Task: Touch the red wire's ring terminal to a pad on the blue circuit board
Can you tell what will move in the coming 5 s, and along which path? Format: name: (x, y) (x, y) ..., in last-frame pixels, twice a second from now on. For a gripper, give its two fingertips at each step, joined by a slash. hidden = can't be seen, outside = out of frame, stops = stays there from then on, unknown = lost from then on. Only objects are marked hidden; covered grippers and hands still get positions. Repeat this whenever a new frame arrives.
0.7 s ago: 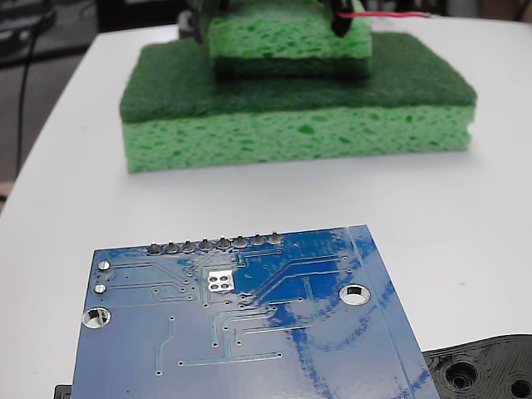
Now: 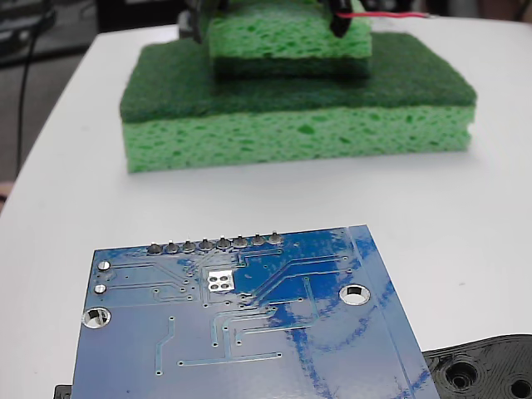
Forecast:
red wire with ring terminal: (388, 15) hidden hidden hidden (161, 73) (212, 161) (226, 183) (220, 204) (212, 229) (210, 234) (210, 235)
black gripper: (198, 41)/(339, 35) outside outside outside (27, 36)/(144, 57) (66, 84)/(195, 126) (80, 92)/(209, 143) (79, 107)/(205, 160) (78, 125)/(200, 180) (79, 130)/(199, 188) (80, 131)/(199, 191)

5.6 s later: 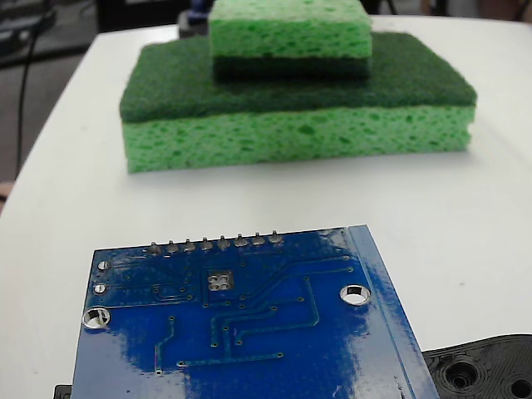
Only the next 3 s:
black gripper: outside outside outside (252, 28)/(378, 12) (243, 35)/(374, 13) (241, 35)/(375, 14) (246, 37)/(378, 16)

